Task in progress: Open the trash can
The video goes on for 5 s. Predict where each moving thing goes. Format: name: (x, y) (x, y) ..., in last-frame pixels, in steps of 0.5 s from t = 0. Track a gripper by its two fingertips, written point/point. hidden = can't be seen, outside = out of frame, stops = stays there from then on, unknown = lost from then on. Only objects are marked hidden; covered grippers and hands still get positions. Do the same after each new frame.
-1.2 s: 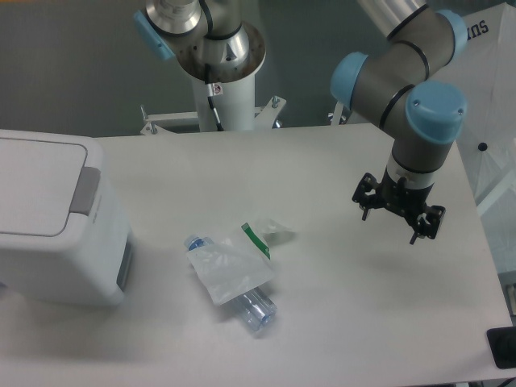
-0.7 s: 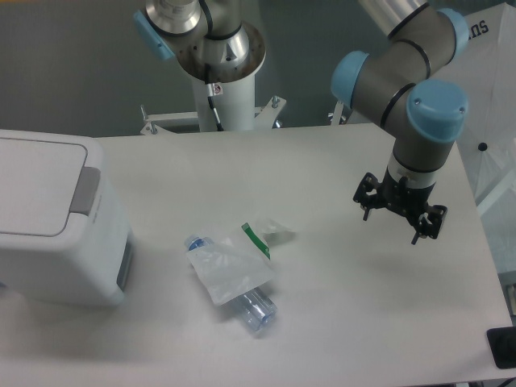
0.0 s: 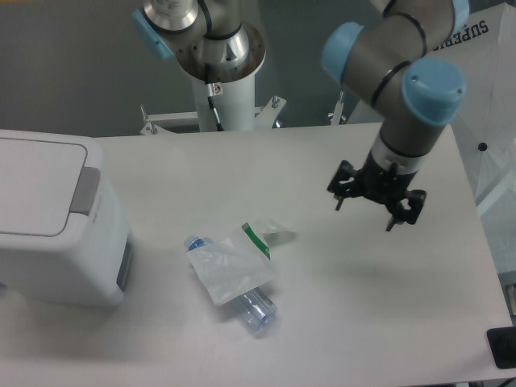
gripper: (390, 232)/(343, 214) (324, 248)/(272, 234) (240, 253)/(183, 237) (179, 234)/(120, 213) (141, 222)/(85, 199) (141, 225)/(86, 202) (143, 228)/(88, 205) (145, 229)/(89, 207) (155, 227)/(98, 206) (233, 236)/(171, 220) (341, 241)/(289, 228)

